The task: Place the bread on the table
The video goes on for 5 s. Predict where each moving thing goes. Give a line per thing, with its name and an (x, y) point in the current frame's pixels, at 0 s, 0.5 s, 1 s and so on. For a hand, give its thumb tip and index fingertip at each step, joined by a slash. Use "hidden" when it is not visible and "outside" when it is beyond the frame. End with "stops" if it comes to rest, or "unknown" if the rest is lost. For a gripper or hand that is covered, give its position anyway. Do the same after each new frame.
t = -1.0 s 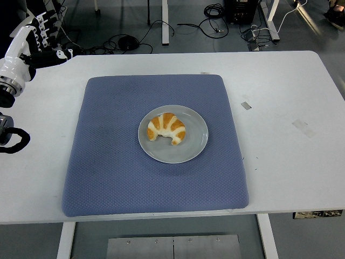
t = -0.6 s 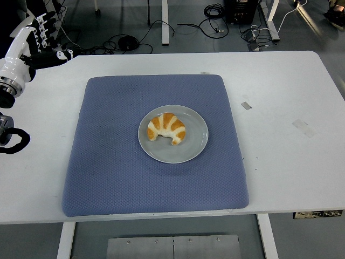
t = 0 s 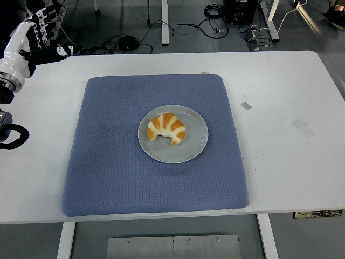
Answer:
white and black robot hand: (82, 48)/(58, 5) (82, 46)/(59, 3) (83, 48)/(60, 5) (103, 56)/(83, 9) (128, 78)/(121, 25) (153, 101)/(157, 51) (163, 121)/(173, 75) (164, 133)/(176, 88) (161, 142)/(176, 101) (162, 143)/(178, 112) (161, 140)/(175, 118)

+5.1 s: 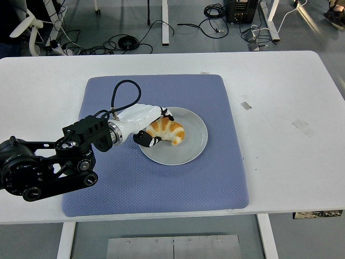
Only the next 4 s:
striped croissant: (165, 130) (155, 116) (138, 96) (107, 91) (101, 100) (100, 108) (104, 113) (102, 117) (102, 117)
white and black robot hand: (161, 139)/(174, 120) (151, 123)/(163, 106) (134, 103)/(145, 86) (105, 98)/(115, 81) (99, 107)/(109, 90) (97, 115)/(108, 98) (100, 120)/(112, 89) (102, 94)/(102, 47) (88, 48)/(67, 10)

